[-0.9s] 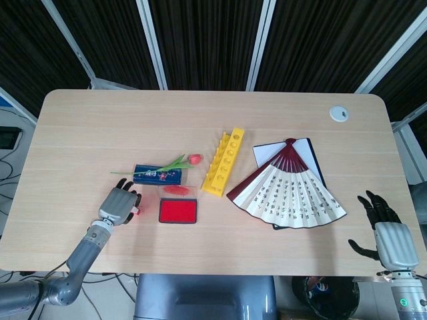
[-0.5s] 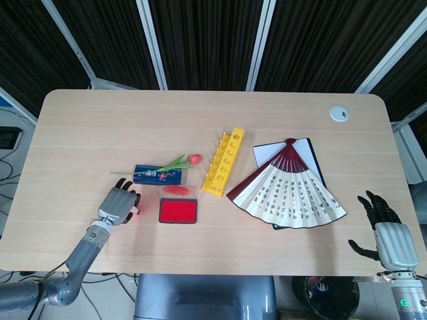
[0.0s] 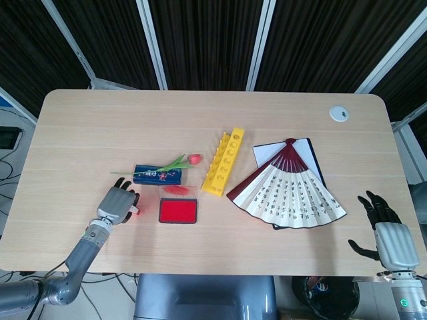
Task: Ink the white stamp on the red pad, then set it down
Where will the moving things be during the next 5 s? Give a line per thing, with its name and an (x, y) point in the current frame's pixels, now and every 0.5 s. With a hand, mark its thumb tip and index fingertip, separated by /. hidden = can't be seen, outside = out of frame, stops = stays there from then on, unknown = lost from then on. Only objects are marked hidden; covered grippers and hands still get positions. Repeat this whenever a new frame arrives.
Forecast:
small white stamp: (133, 209) (133, 209) (132, 209) (135, 207) (148, 209) (161, 209) (169, 209) stops
left robot hand: (131, 213)/(135, 205) (131, 213)/(135, 205) (131, 212)/(133, 205) (135, 211)/(137, 203) (147, 213)/(149, 205) (162, 213)/(163, 205) (171, 213)/(172, 205) stops

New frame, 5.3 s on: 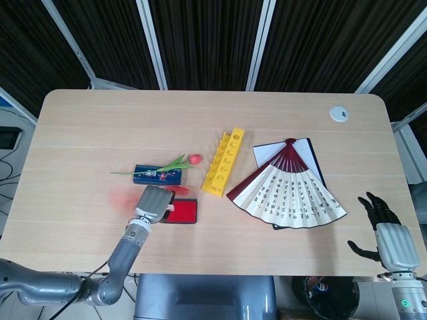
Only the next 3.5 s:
small white stamp: (167, 206) (146, 206) (132, 207) stops
left robot hand: (169, 211)/(171, 202) (146, 210)/(148, 201) (132, 211)/(133, 202) (132, 211)/(133, 202) (132, 210)/(134, 202) (129, 210)/(133, 201) (127, 213)/(132, 197) (121, 214)/(130, 179)

